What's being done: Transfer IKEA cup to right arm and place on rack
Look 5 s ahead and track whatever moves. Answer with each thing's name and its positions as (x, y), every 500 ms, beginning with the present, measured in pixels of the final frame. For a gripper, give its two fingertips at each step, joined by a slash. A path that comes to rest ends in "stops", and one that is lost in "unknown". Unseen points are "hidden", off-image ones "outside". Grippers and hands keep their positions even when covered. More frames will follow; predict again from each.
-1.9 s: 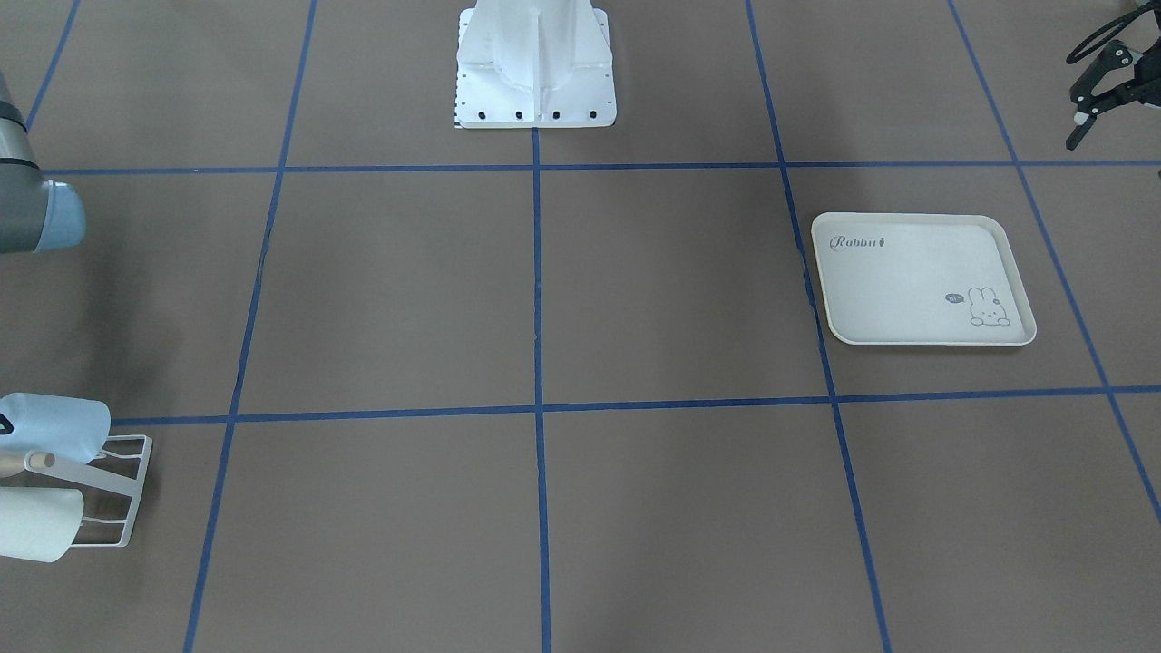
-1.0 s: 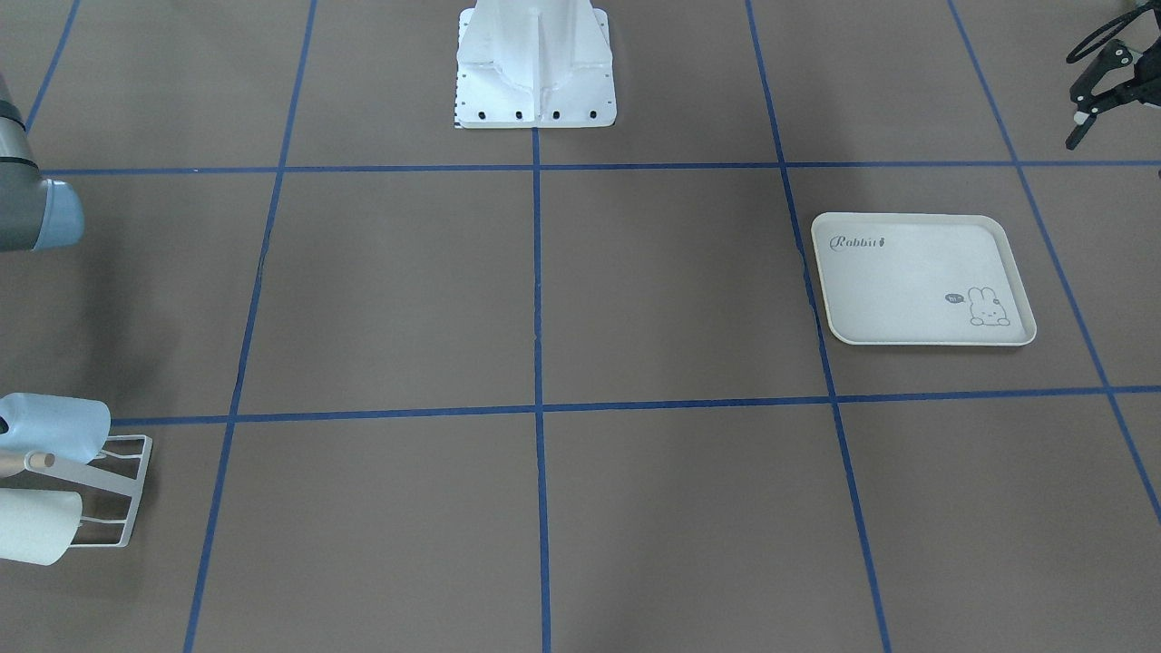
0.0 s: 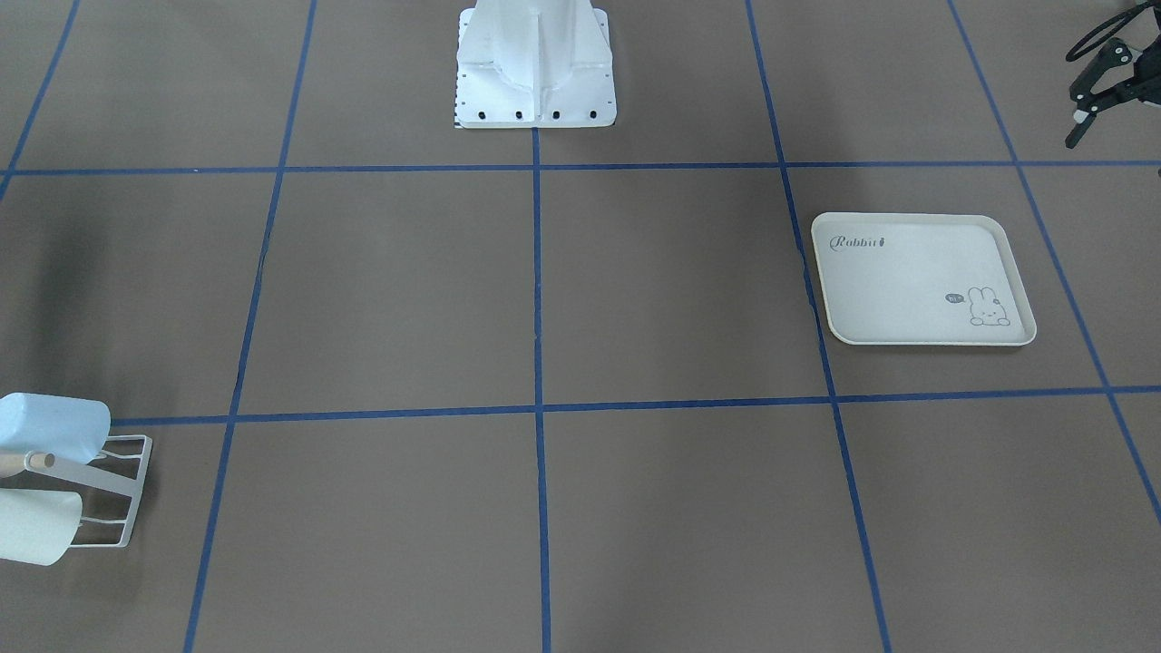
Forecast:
robot's left gripper: (1158, 176)/(1073, 147) (1159, 176)/(1073, 147) outside/(1096, 147) outside/(1124, 152) outside outside outside outside/(1159, 127) outside/(1159, 133) outside outside

